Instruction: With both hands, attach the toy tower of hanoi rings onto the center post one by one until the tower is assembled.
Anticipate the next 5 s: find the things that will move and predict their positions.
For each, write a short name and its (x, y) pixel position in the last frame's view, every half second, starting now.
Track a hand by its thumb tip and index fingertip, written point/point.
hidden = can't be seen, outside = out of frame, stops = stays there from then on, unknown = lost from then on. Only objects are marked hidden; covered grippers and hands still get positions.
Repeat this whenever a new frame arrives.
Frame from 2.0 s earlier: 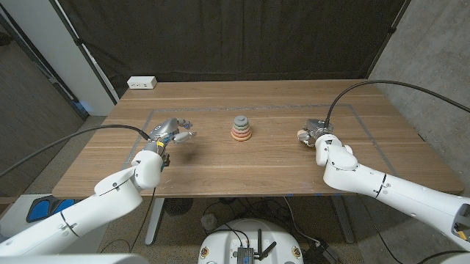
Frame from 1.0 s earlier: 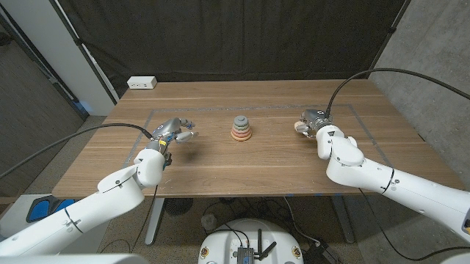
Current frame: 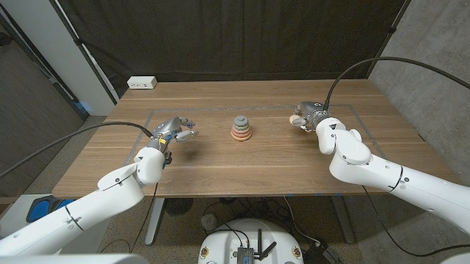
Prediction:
small peach ring: (295, 120) (287, 116) (279, 113) (272, 110) (265, 108) (260, 108) (255, 107) (249, 107) (244, 108) (240, 109) (238, 111)
right robot hand: (292, 122)/(297, 114) (286, 119)/(289, 111) (279, 116)/(280, 108) (272, 114)/(272, 105) (265, 112)/(265, 102) (261, 111)/(261, 102) (256, 111)/(256, 101) (251, 111)/(249, 102) (246, 111)/(244, 102) (242, 111)/(240, 103) (239, 113)/(238, 105)

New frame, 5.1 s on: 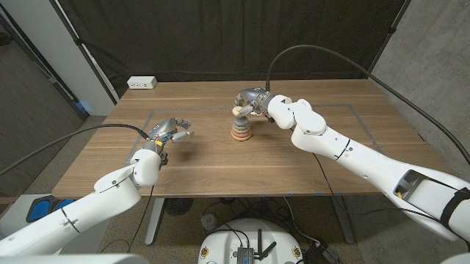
right robot hand: (239, 114)/(238, 106) (239, 116)/(238, 108) (240, 118)/(240, 110) (241, 119)/(240, 111) (241, 120)/(240, 111) (242, 119)/(240, 111) (244, 119)/(241, 110) (248, 119)/(245, 109) (253, 117)/(252, 106) (263, 116)/(262, 105) (272, 116)/(271, 105)

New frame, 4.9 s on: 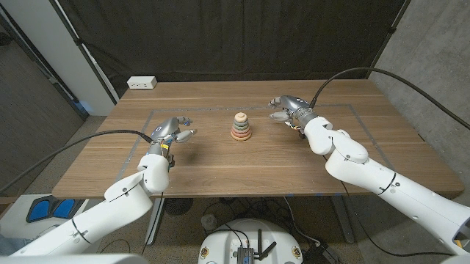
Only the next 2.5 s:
left robot hand: (194, 131)/(191, 122) (196, 129)/(192, 120) (199, 128)/(195, 119) (201, 128)/(198, 118) stops
right robot hand: (270, 116)/(269, 105) (279, 117)/(278, 105) (286, 117)/(286, 105) (292, 118)/(292, 106) (296, 119)/(296, 106) (298, 120)/(297, 107)

